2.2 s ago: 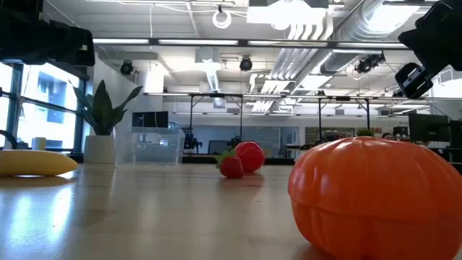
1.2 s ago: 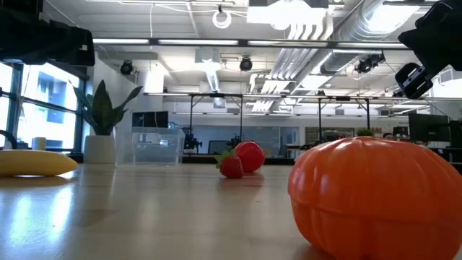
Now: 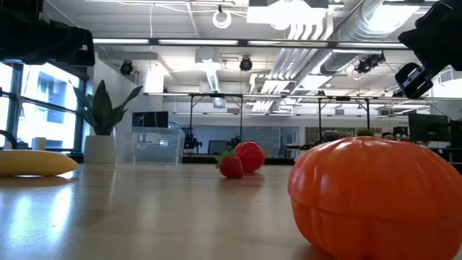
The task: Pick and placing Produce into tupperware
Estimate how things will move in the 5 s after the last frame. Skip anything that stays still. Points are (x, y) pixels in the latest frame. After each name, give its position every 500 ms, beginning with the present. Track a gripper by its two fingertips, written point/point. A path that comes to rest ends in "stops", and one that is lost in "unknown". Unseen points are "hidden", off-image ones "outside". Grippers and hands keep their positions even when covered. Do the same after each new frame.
robot's left gripper: (82, 38)/(68, 35) (82, 38)/(68, 35) (82, 38)/(68, 35) (82, 38)/(68, 35) (82, 38)/(68, 35) (92, 28)/(81, 23) outside outside outside outside (136, 75)/(137, 75)
robot's right gripper: (400, 39)/(400, 39) (400, 39)/(400, 39) (400, 39)/(400, 39) (400, 39)/(400, 39) (400, 39)/(400, 39) (400, 39)/(400, 39) (399, 33)/(399, 33) outside outside outside (358, 14)/(358, 14)

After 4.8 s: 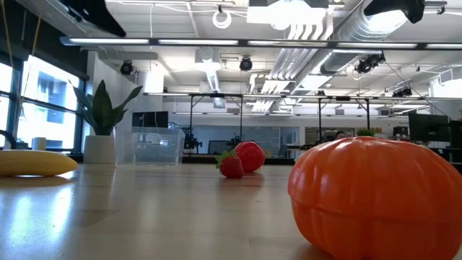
clear plastic container: (150, 146) (150, 146) (150, 146) (151, 146) (158, 146) (166, 146) (175, 146) (180, 146) stops
red toy strawberry: (230, 166) (230, 166) (230, 166) (230, 166) (231, 166) (234, 166) (237, 166) (238, 166) (241, 166) stops
robot's left gripper: (125, 39)/(127, 39) (160, 110)/(162, 109) (176, 128)/(178, 127) (178, 139)/(178, 138) (185, 137)/(185, 135) (210, 124)/(210, 118) (215, 116)/(216, 109) (196, 119)/(196, 116) (207, 147)/(206, 144) (224, 143)/(225, 139) (222, 144)/(224, 141)
robot's right gripper: (362, 14)/(362, 14) (354, 17)/(354, 17) (348, 25)/(348, 25) (347, 27)/(347, 27) (348, 27)/(348, 27) (349, 26)/(349, 26) (349, 26)/(349, 26) (349, 26)/(349, 26) (351, 28)/(351, 28) stops

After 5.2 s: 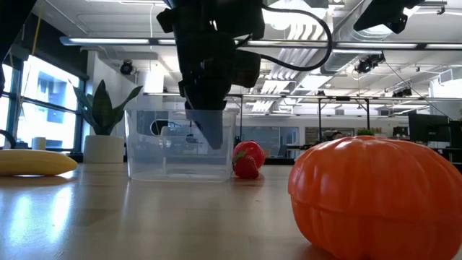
robot's left gripper: (216, 146)/(217, 142) (213, 104)/(213, 101) (196, 45)/(195, 42) (155, 15)/(153, 10) (121, 31)/(117, 26) (97, 45)/(90, 38) (90, 74)/(81, 69) (71, 94)/(58, 87) (50, 112)/(28, 99) (52, 135)/(32, 121) (27, 158)/outside
robot's right gripper: (352, 29)/(352, 29) (352, 30)/(352, 30) (353, 30)/(353, 30) (355, 33)/(355, 33) outside outside stops

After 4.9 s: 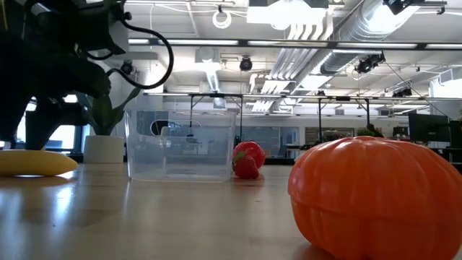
yellow toy banana: (33, 163) (35, 164) (36, 164) (36, 164) (38, 164) (41, 163) (49, 160) (82, 134) (132, 67) (161, 89) (191, 110)
robot's left gripper: (28, 153)/(1, 140) (23, 173)/outside (32, 177)/(11, 174) (43, 177)/(34, 176) (48, 176)/(39, 177) (50, 176)/(44, 177) (53, 176)/(47, 177) (82, 153)/(75, 150) (157, 49)/(151, 39) (201, 59)/(195, 54) (199, 117)/(190, 113)

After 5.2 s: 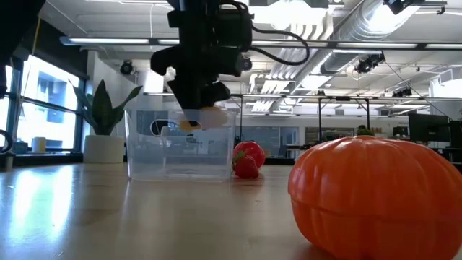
yellow toy banana: (203, 119) (198, 138) (195, 153) (196, 155) (197, 157) (196, 159) stops
robot's left gripper: (203, 129)/(194, 125) (193, 156)/(184, 154) (195, 160)/(187, 160) (197, 166)/(188, 165) (197, 166)/(188, 166) (197, 166)/(189, 166) (202, 159)/(191, 157) (189, 127)/(179, 120) (166, 80)/(153, 69) (100, 21)/outside outside

